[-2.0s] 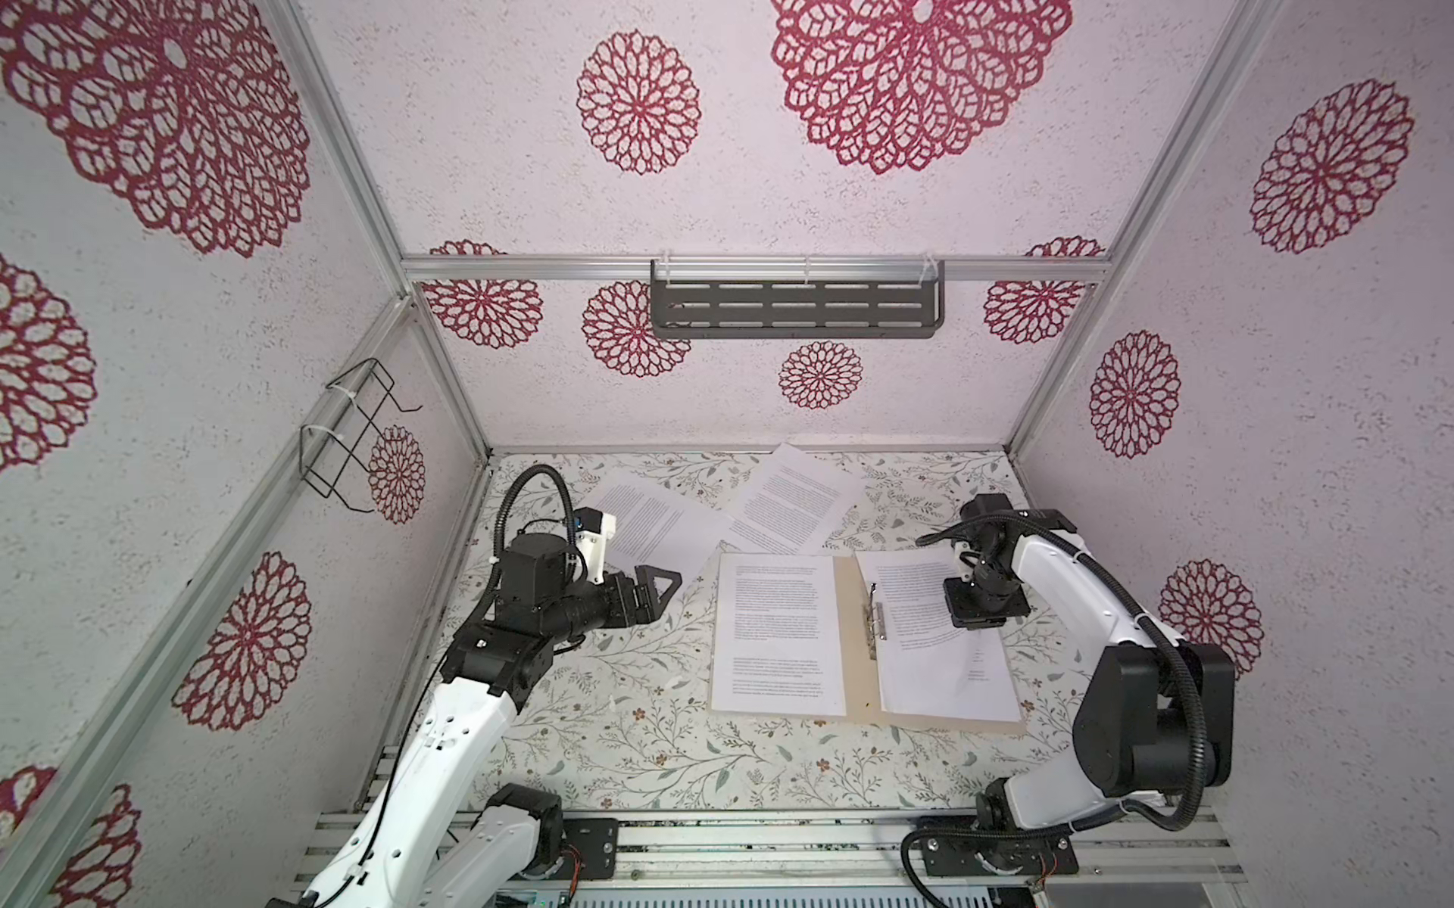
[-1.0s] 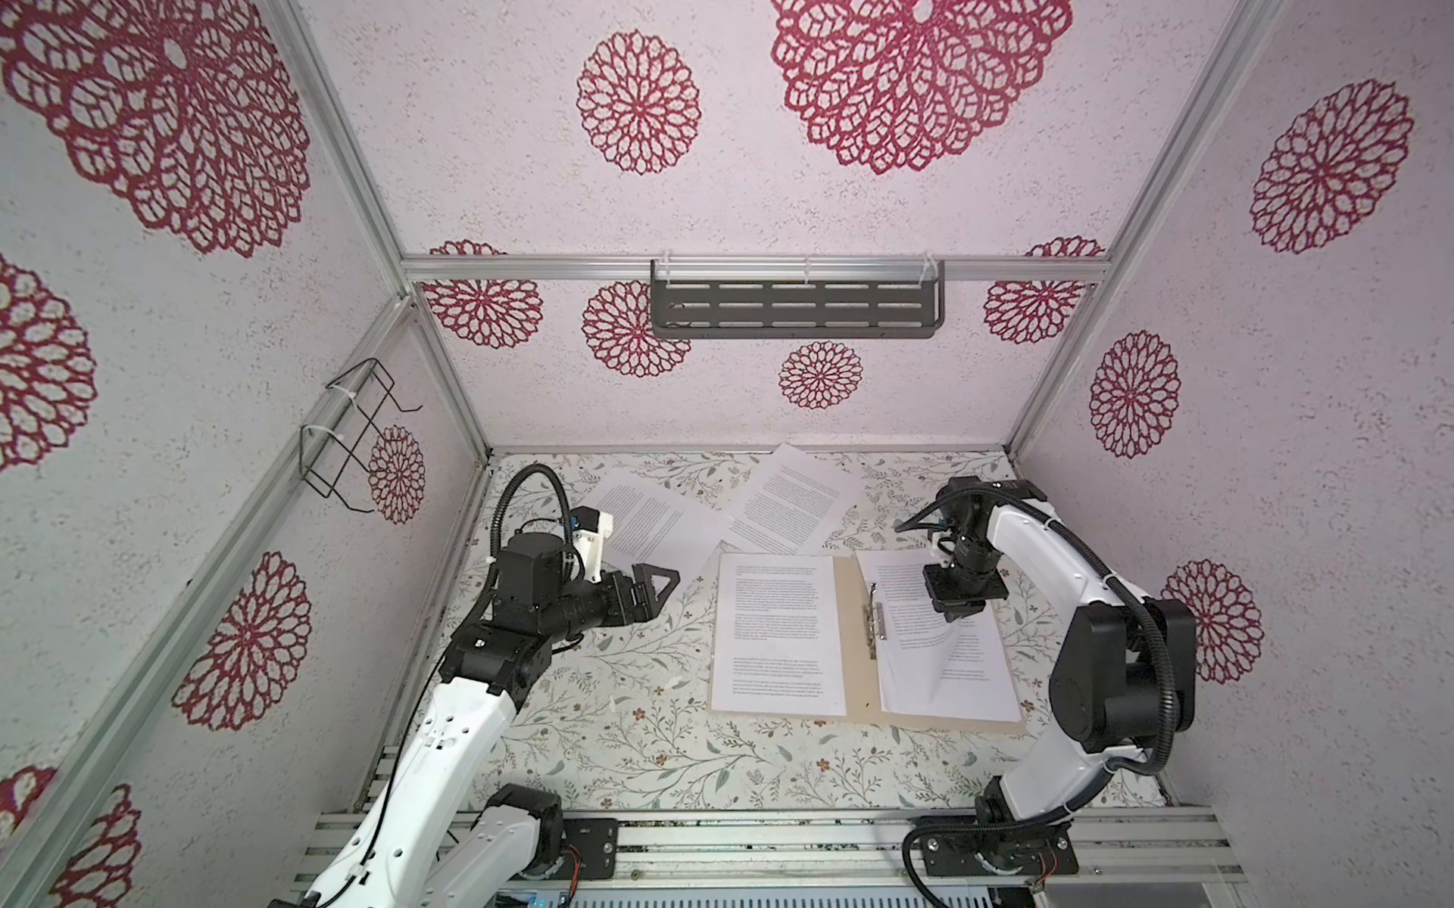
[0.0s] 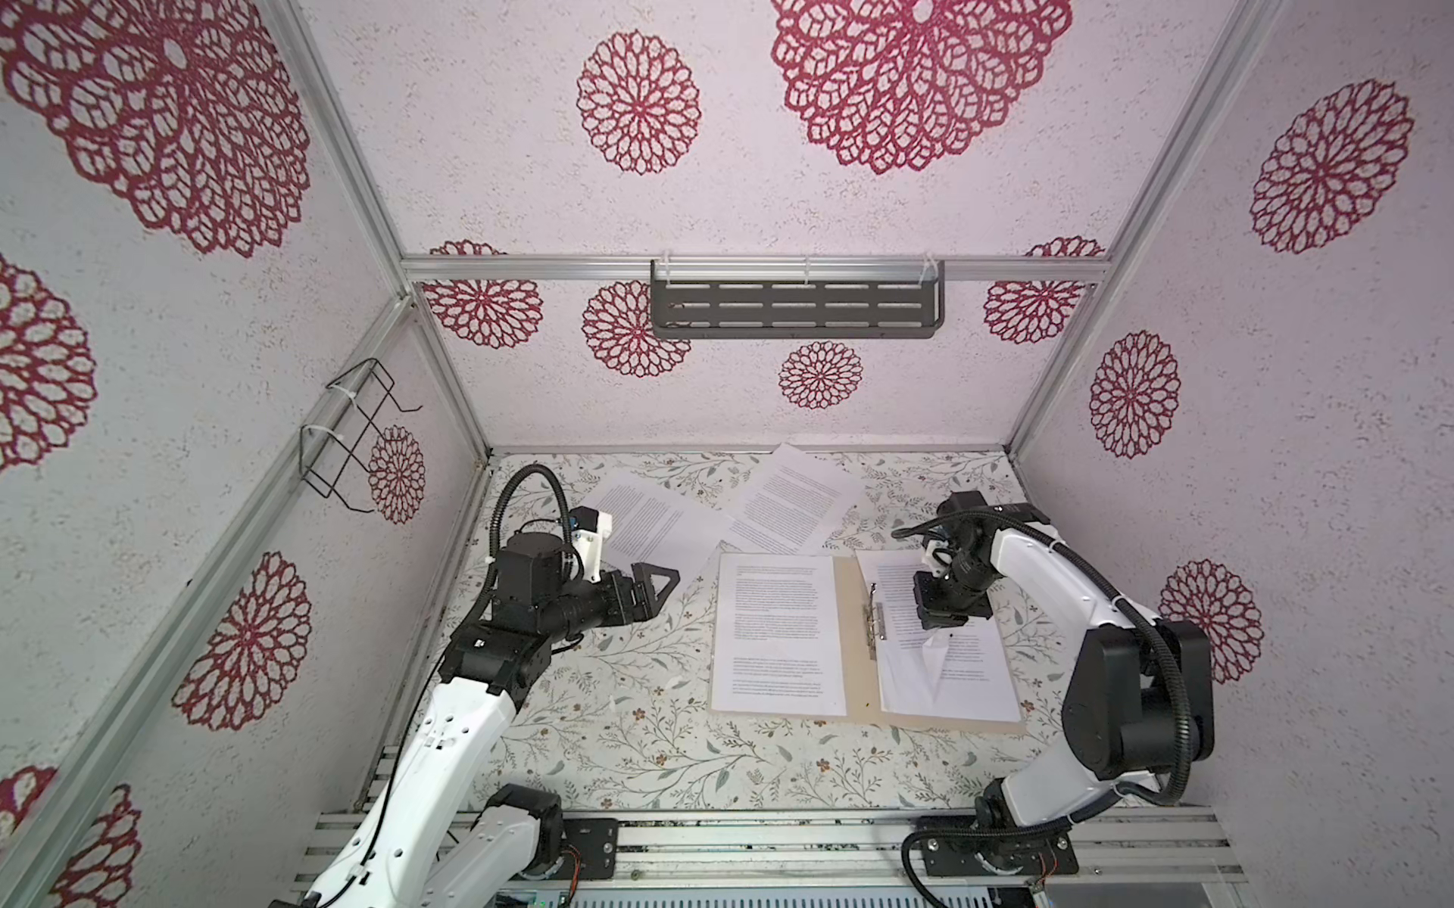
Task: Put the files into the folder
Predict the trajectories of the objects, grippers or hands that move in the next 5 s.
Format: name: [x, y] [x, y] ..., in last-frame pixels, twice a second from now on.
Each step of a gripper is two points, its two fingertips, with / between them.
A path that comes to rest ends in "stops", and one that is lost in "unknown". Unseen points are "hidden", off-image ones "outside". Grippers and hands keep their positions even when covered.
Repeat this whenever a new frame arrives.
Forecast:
open tan clip folder: [866, 638] [866, 638] [866, 638] [866, 638] [866, 638] [866, 638] [866, 638] [868, 638] [868, 629] [866, 596] [866, 583]
printed paper sheet: [938, 631] [941, 633] [941, 633] [941, 633] [941, 633] [941, 633] [941, 633] [945, 636] [943, 622] [940, 594] [938, 583]
robot's left gripper: [633, 582]/[677, 576] [634, 583]/[678, 576] [634, 582]/[678, 576] [633, 582]/[677, 575] [627, 581]/[671, 572] [624, 586]/[667, 565] [643, 559]/[682, 530] [646, 554]/[685, 526] [643, 557]/[681, 528] [640, 557]/[678, 528] [657, 546]/[694, 519]
robot's right gripper: [924, 626]/[926, 627] [946, 625]/[948, 625] [943, 630]/[954, 633] [940, 617]/[1003, 632] [978, 571]/[1041, 597] [870, 586]/[915, 595] [867, 597]/[902, 601] [871, 615]/[887, 617] [875, 602]/[883, 603] [876, 560]/[887, 562] [871, 547]/[905, 552]

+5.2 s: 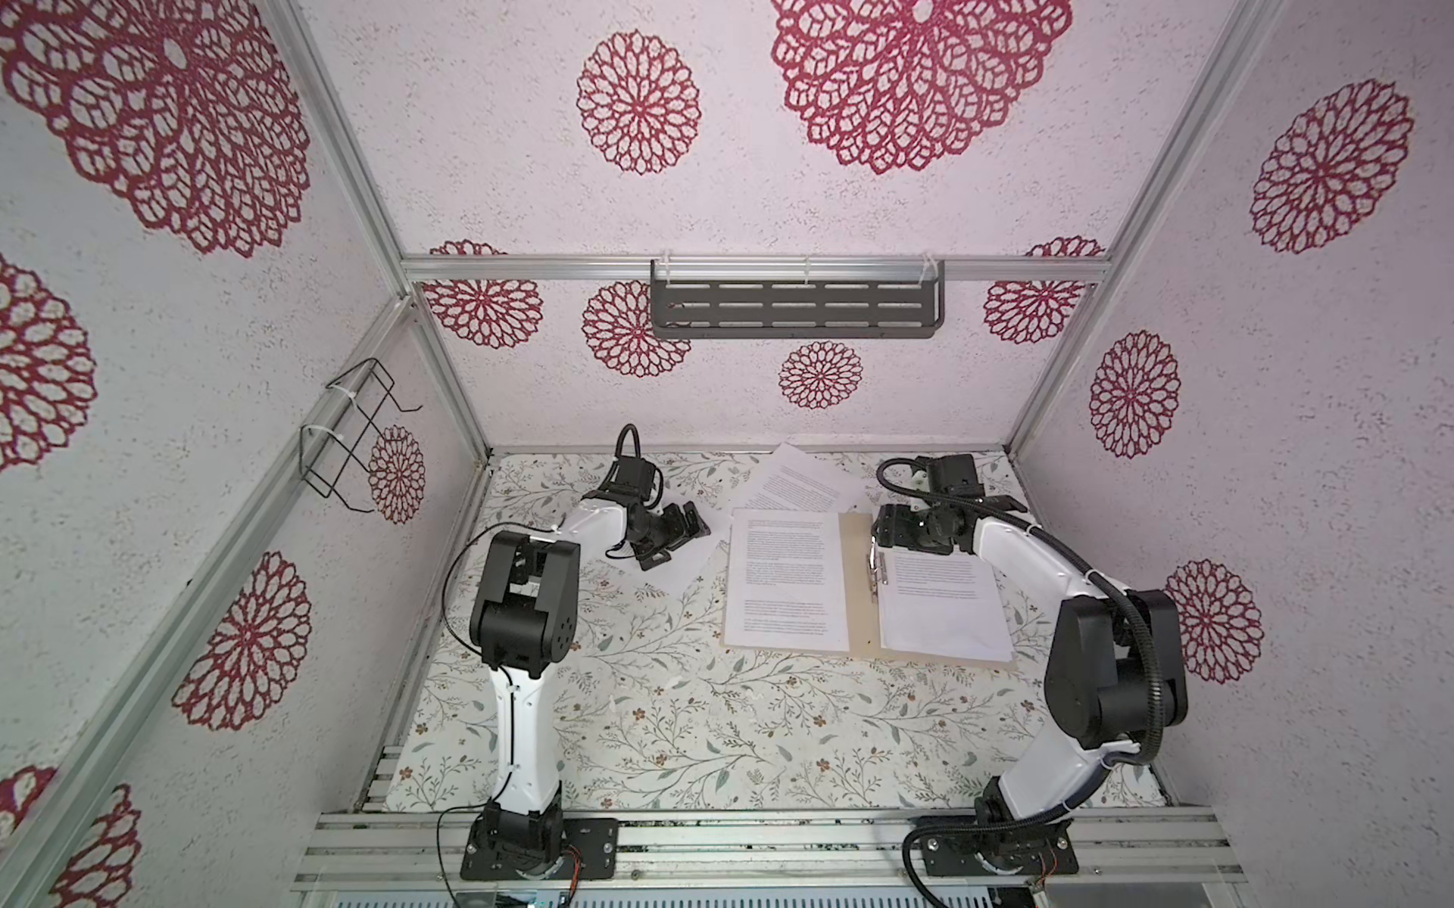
printed paper sheet: [650, 531] [650, 558] [604, 597] [604, 597] [607, 599] stops
robot's left gripper: [669, 556]/[707, 531] [651, 598]/[691, 572] [589, 629]/[623, 589] [552, 559]/[581, 518] [579, 562]/[610, 526] [595, 564]/[628, 531] stops
robot's right gripper: [875, 530]/[913, 536] [859, 524]/[907, 532] [797, 568]/[843, 569] [735, 585]/[777, 579] [702, 581]/[741, 576] [670, 609]/[710, 599] [657, 626]/[704, 615] [636, 609]/[679, 602] [645, 579]/[673, 573] [645, 583]/[684, 573] [656, 627]/[704, 617]

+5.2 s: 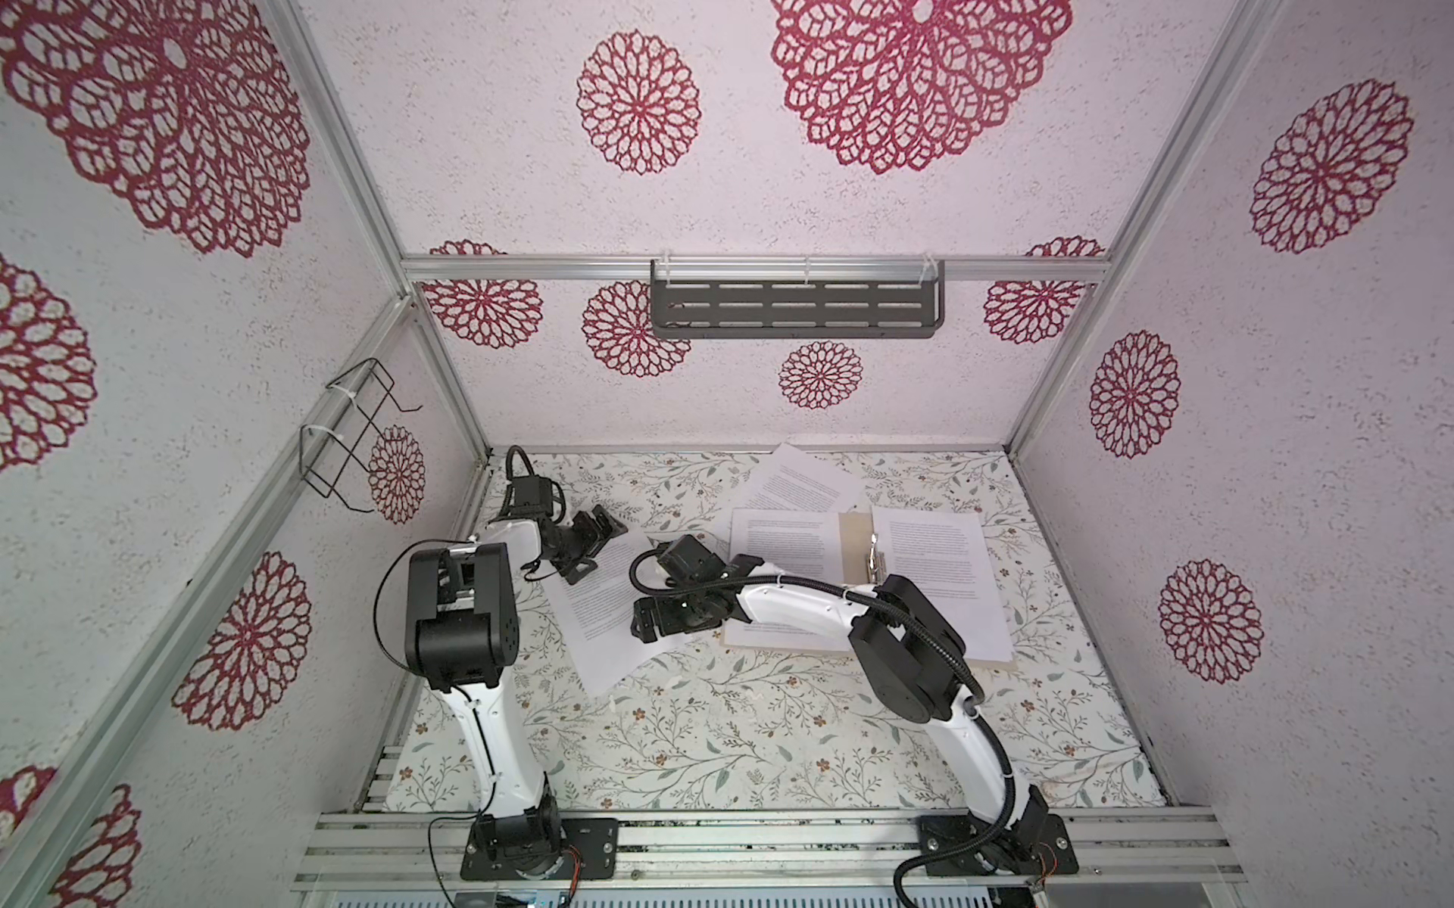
printed paper sheet: [616, 606] [618, 608] [616, 608] [623, 619] [703, 557] [857, 555] [938, 570] stops
robot's left gripper: [595, 568]/[626, 533] [596, 568]/[626, 533] [596, 568]/[626, 533] [600, 570]/[629, 534] [604, 524]/[639, 494] [643, 576]/[684, 560] [653, 577]/[694, 563] stops
robot's right gripper: [636, 629]/[684, 620] [625, 589]/[661, 580] [636, 585]/[660, 581] [653, 588]/[657, 587] [718, 538]/[719, 538] [906, 515]/[907, 515] [988, 540]/[989, 540] [967, 552]/[969, 552] stops

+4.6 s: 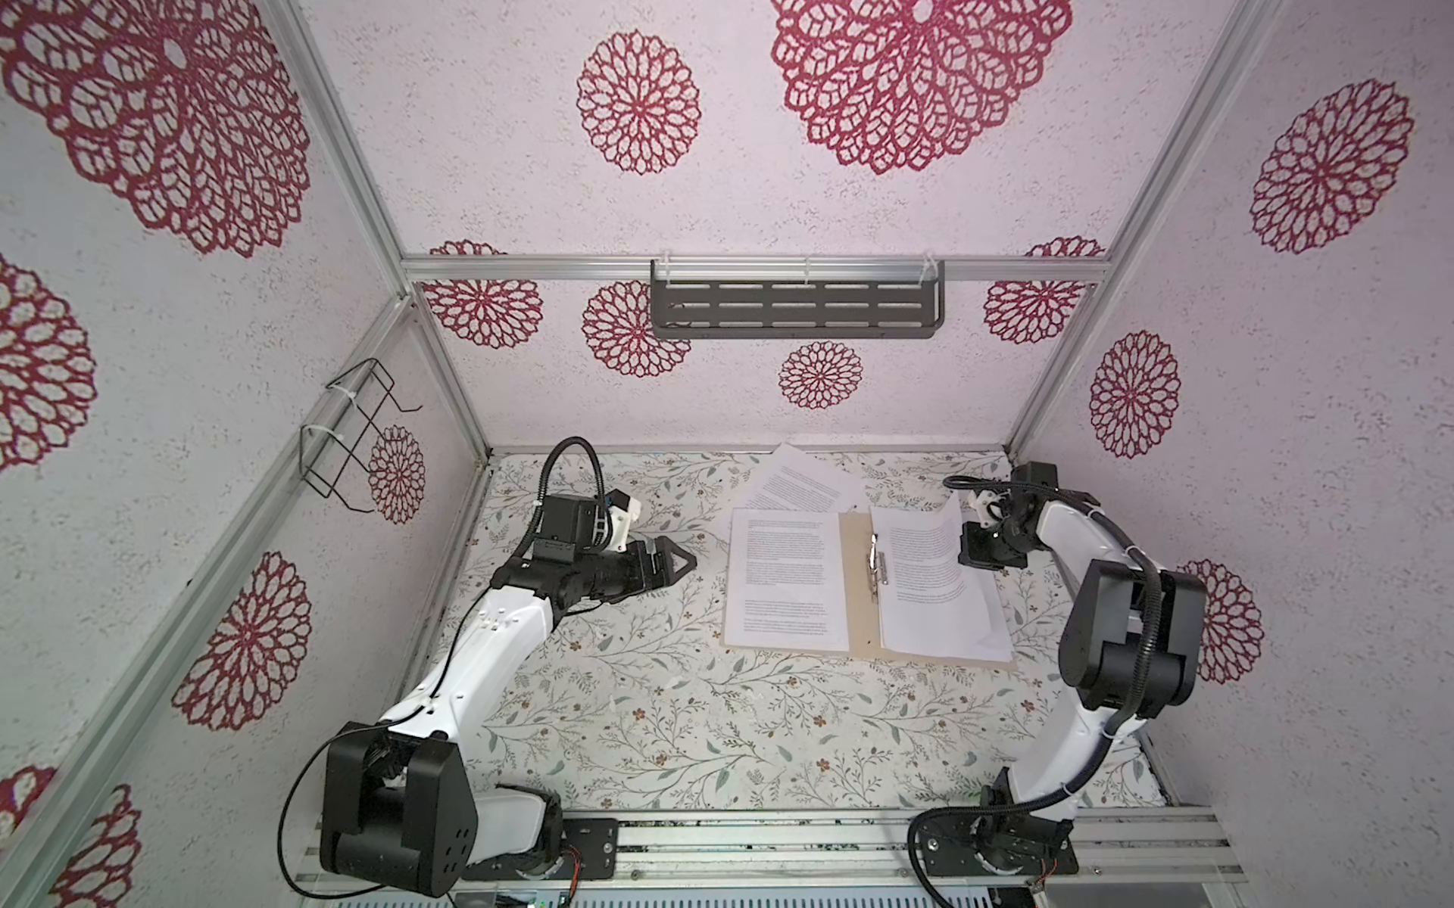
open tan clip folder: [866, 583] [866, 583] [866, 583] [866, 583] [866, 583] [866, 583] [866, 583] [849, 590] [818, 608] [781, 632] [768, 640]
printed paper sheet: [938, 581] [938, 581] [938, 583] [938, 583] [938, 583] [938, 583] [938, 583] [924, 590] [895, 603] [859, 626] [847, 633]
robot's right gripper: [962, 560]/[963, 560] [956, 559]/[968, 561] [943, 559]/[994, 567] [993, 532]/[1046, 553] [893, 542]/[918, 549] [878, 563]/[891, 566] [876, 570]/[885, 572] [866, 570]/[871, 571] [830, 596]/[835, 597] [791, 622]/[795, 623] [776, 619]/[793, 622]

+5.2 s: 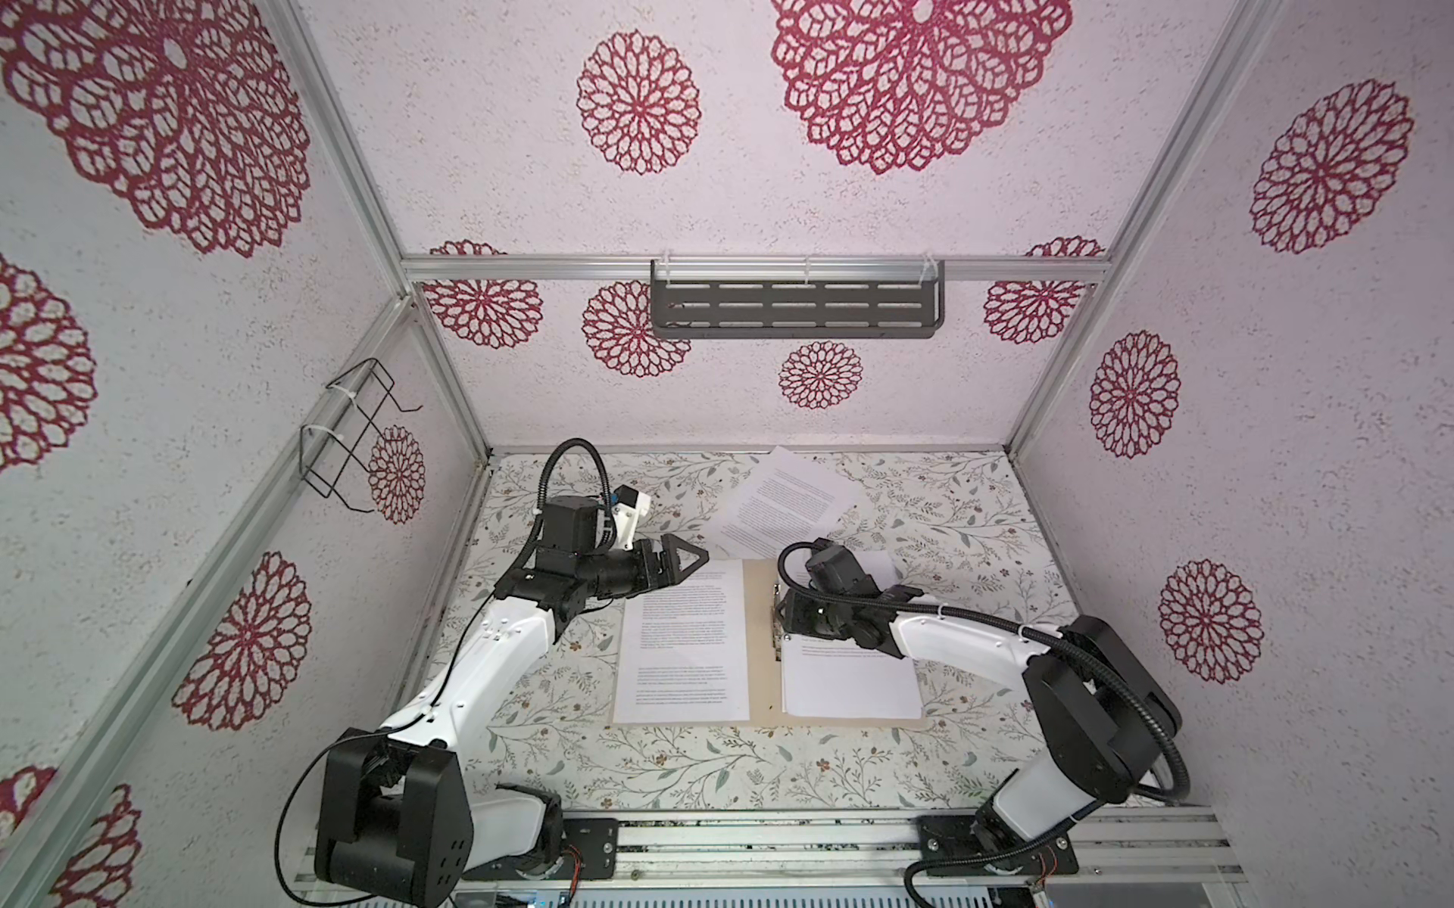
robot's left gripper: [673, 569]/[707, 557] [688, 539]/[727, 518] [711, 515]/[750, 495] [723, 518]/[761, 500] stops
robot's right gripper: [776, 612]/[796, 616] [823, 533]/[858, 540] [851, 495]/[883, 505] [841, 472]/[868, 482] [818, 477]/[845, 485] [795, 492]/[826, 506] [796, 496]/[820, 517] [802, 489]/[823, 513] [802, 504]/[824, 528] [803, 494]/[825, 514] [814, 504]/[819, 509]

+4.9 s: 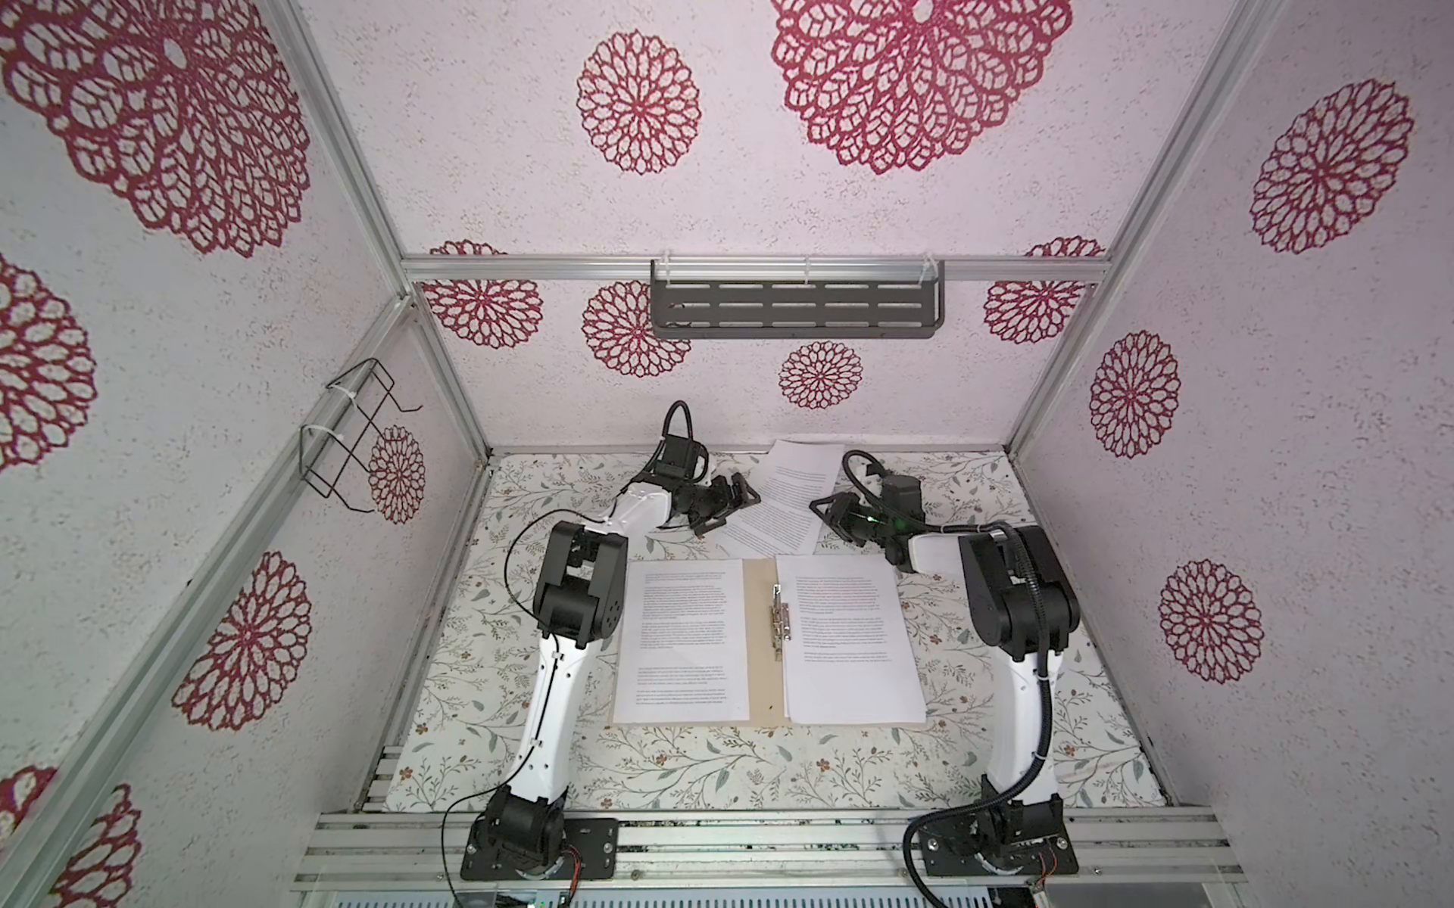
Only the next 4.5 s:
printed paper sheet: [779, 504] [781, 485] [810, 465] [840, 492] [824, 568] [862, 642] [853, 636] stops
robot's left gripper: [723, 520]/[757, 499] [708, 514]/[743, 492] [665, 453]/[709, 439] [641, 534]/[687, 538] [648, 543]/[692, 552] [659, 546]/[702, 559] stops
robot's right gripper: [812, 503]/[820, 511] [816, 487]/[817, 487] [841, 448]/[842, 448] [862, 471]/[863, 471] [857, 540]/[858, 541] [901, 617]/[903, 617] [892, 613]/[893, 613] stops

